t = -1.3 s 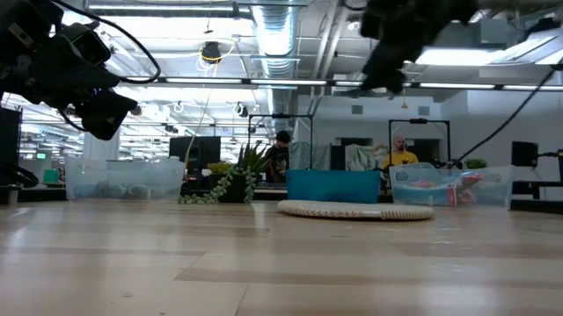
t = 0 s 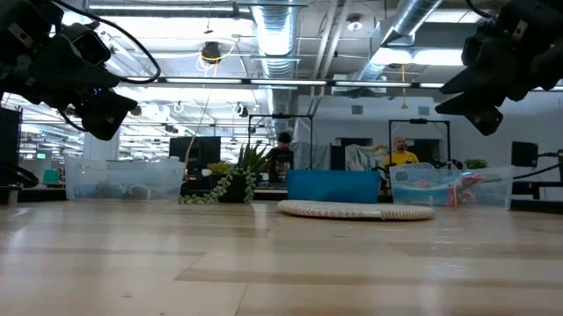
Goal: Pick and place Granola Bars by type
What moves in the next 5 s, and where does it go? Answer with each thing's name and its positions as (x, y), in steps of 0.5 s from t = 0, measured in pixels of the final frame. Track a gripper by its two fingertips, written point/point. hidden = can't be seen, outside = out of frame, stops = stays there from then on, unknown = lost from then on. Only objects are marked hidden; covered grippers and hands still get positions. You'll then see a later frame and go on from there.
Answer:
robot's left gripper: (135, 105)/(118, 85) (134, 105)/(118, 85) (134, 105)/(118, 85) (134, 105)/(118, 85) (134, 105)/(118, 85) (135, 99)/(118, 80) (141, 71)/(127, 51) stops
robot's right gripper: (441, 92)/(437, 108) (447, 88)/(440, 104) (459, 66)/(447, 83) stops

